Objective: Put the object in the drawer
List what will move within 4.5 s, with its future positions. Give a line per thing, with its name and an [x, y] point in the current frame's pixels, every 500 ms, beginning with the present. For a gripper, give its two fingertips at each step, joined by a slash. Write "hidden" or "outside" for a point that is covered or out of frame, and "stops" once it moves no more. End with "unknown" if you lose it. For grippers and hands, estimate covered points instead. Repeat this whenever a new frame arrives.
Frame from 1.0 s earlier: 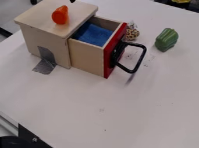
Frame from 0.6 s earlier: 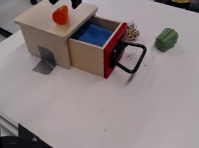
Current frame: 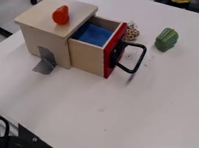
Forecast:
leopard plush toy: [131, 33] [131, 33] [131, 33] [132, 33] [131, 32] [127, 30] [116, 16] [104, 6] [96, 27] [91, 38]
black robot gripper: outside outside outside outside [120, 33]/[134, 38] [121, 31]/[129, 34] [109, 15]/[117, 18] [96, 4]/[105, 7] [86, 25]/[97, 30] [81, 32]/[100, 38]

